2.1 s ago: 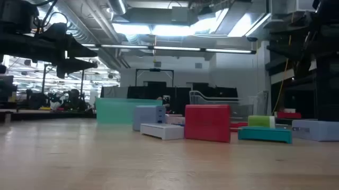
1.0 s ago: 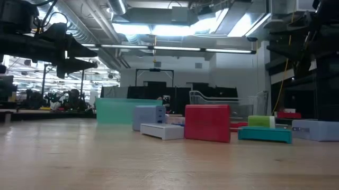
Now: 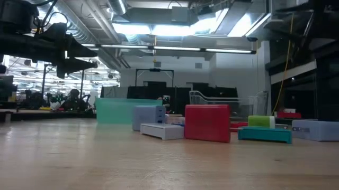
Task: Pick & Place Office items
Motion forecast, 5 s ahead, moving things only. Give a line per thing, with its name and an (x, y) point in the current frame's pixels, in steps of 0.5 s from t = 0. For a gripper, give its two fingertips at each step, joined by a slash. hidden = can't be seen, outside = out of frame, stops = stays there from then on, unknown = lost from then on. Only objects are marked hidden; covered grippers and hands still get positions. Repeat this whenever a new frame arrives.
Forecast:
robot's left gripper: (95, 66)/(98, 57) (95, 66)/(98, 57) (89, 43)/(91, 29) (88, 42)/(90, 28) (91, 48)/(93, 34) (90, 47)/(91, 32) (93, 44)/(92, 27) (111, 39)/(115, 25) (148, 62)/(139, 58) (163, 85)/(149, 81) (159, 113)/(143, 113)
robot's right gripper: (277, 8)/(271, 25) outside/(270, 17) outside outside outside outside outside outside outside outside outside

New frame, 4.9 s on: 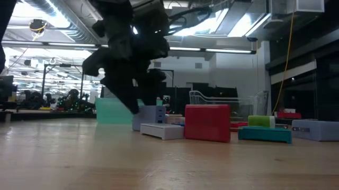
lavender multi-port charger: (149, 118) (147, 119) (149, 112) (173, 66) (142, 94) hidden hidden hidden hidden hidden hidden
robot's left gripper: (155, 113)/(139, 113) (150, 119)/(140, 118) (153, 113)/(149, 111) (171, 71)/(172, 68) (136, 99)/(138, 100) (134, 114)/(136, 115) (136, 107)/(140, 108) (156, 73)/(161, 68) (162, 85)/(153, 80) (156, 108)/(160, 104) (157, 106)/(167, 104)

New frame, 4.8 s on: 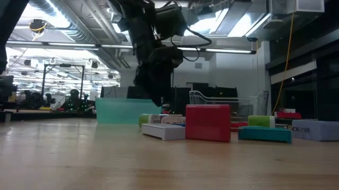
small white charger: (165, 120) (169, 117) (172, 115) (174, 109) (170, 91) (167, 76) hidden hidden hidden hidden hidden
robot's left gripper: (160, 106)/(169, 102) (154, 113)/(164, 111) (150, 127)/(159, 128) (179, 113)/(184, 109) (193, 90)/(198, 86) (157, 88)/(161, 87) (147, 96)/(151, 95) (147, 106)/(151, 106) (139, 115)/(142, 115) (139, 109)/(148, 106) (160, 65)/(158, 58)

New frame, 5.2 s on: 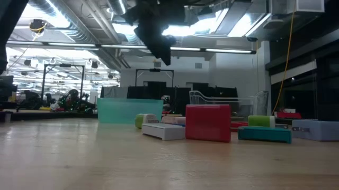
green and white charger: (146, 121) (146, 121) (146, 121) (146, 121) (146, 121) (148, 105) (132, 79) hidden hidden hidden hidden
robot's left gripper: (168, 65)/(159, 59) (163, 101)/(155, 92) (156, 99)/(145, 99) (154, 112)/(142, 116) (149, 129)/(138, 132) (150, 112)/(148, 110) (145, 72)/(148, 70) (128, 101)/(131, 100) (126, 118)/(131, 117) (142, 81)/(148, 72) (147, 64)/(149, 57)

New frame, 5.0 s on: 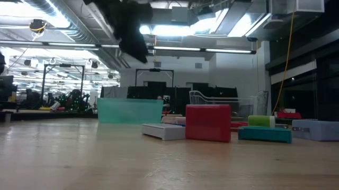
white multi-port charger: hidden hidden hidden hidden hidden hidden hidden (158, 66) (152, 76) (144, 94) hidden
robot's left gripper: (147, 64)/(149, 57) (163, 88)/(175, 80) (174, 88)/(190, 79) (184, 103)/(206, 97) (186, 115)/(211, 109) (194, 131)/(212, 127) (197, 117)/(206, 114) (171, 79)/(178, 77) (152, 78)/(156, 78) (142, 107)/(146, 106) (142, 108)/(149, 105)

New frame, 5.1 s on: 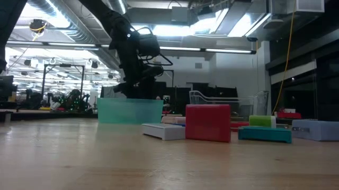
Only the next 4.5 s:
green and white charger: (263, 123) (263, 123) (263, 123) (263, 123) (263, 123) (258, 122) (252, 122) (252, 122) (224, 96) (184, 58)
robot's left gripper: (141, 108)/(151, 105) (156, 76)/(167, 67) (147, 6)/outside outside outside outside outside (136, 1)/outside (135, 2)/outside (123, 5)/outside
robot's right gripper: outside outside (202, 14)/(205, 25) (255, 68)/(257, 75) (262, 94)/(264, 101) (268, 119)/(269, 124) (253, 117)/(256, 122) (260, 130)/(264, 133) (224, 102)/(230, 109) (172, 54)/(179, 62)

